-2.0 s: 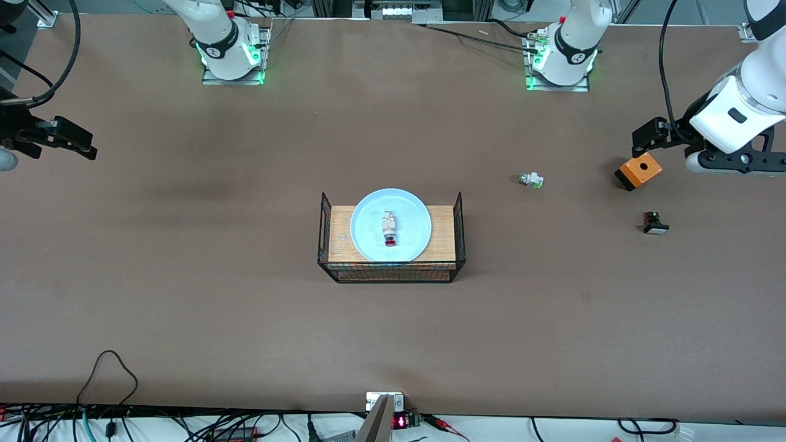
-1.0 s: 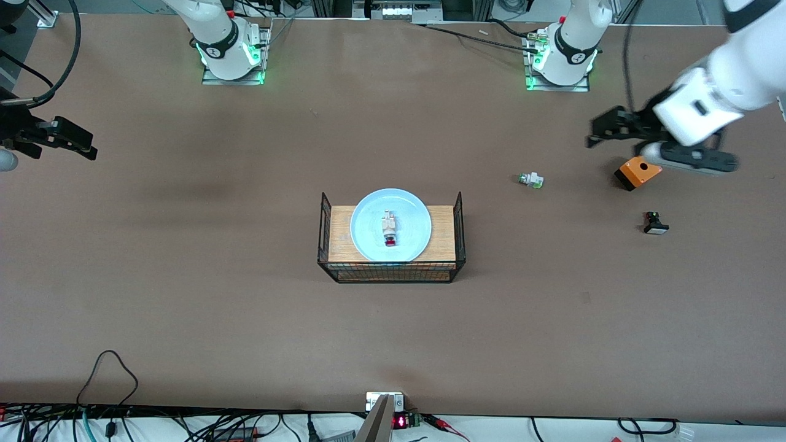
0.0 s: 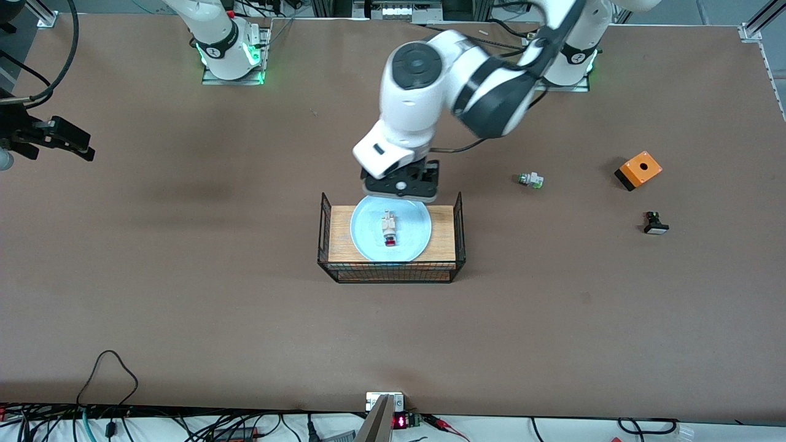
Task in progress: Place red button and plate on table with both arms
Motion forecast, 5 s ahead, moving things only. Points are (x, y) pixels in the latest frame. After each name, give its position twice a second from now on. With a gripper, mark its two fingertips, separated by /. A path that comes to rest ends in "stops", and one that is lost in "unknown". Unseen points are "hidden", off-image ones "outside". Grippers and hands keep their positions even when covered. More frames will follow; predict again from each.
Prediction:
red push button: (389, 228) (389, 228) (389, 228) (391, 224) (392, 222) hidden hidden hidden hidden hidden (601, 239)
robot's left gripper: (377, 186)/(417, 190) (366, 221)/(405, 224) (371, 228)/(405, 231) (380, 233)/(394, 234) (399, 209)/(414, 209) (502, 185)/(519, 186) (596, 215)/(612, 219) (608, 235)/(622, 239) (597, 243)/(609, 247) (588, 244)/(608, 250) (589, 228)/(625, 237)
robot's right gripper: (38, 155)/(90, 156) (38, 155)/(90, 156) (38, 155)/(90, 156) (37, 156)/(88, 158) (40, 157)/(90, 159) (42, 160)/(92, 162) (94, 157)/(135, 167) (248, 157)/(284, 175) (329, 175)/(357, 198) (346, 187)/(370, 212) (344, 193)/(366, 217)

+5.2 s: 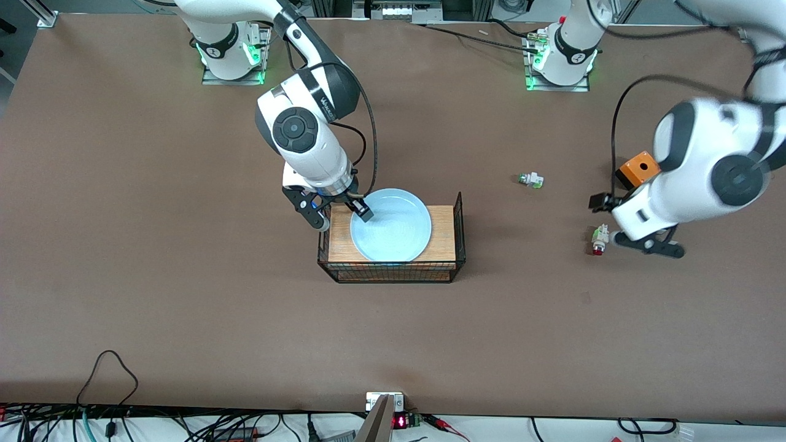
light blue plate: (391, 226) (388, 225) (381, 214) (374, 203) (328, 204) (240, 217) (209, 222) stops
robot's left gripper: (595, 210)/(635, 218) (638, 178)/(687, 184) (642, 172)/(688, 176) (643, 164)/(690, 167) (643, 163)/(689, 167) (642, 163)/(689, 168) (641, 163)/(687, 168) (639, 163)/(686, 168) (638, 163)/(685, 167) stops
robot's right gripper: (346, 195)/(365, 216) (353, 204)/(359, 210) (359, 205)/(359, 205) (358, 173)/(359, 174) (297, 179)/(298, 180) (188, 204)/(189, 204) (154, 218)/(155, 218) (172, 223)/(173, 223) (159, 219)/(178, 217) (135, 212)/(174, 212) (62, 183)/(110, 185)

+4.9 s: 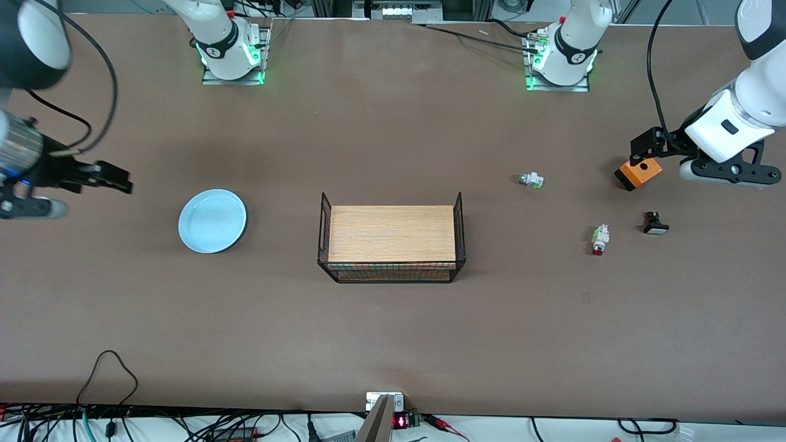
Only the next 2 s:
robot's right gripper: (82, 189)/(128, 189) (41, 164)/(90, 168) (39, 162)/(88, 166) (43, 162)/(92, 165) (41, 155)/(90, 158)

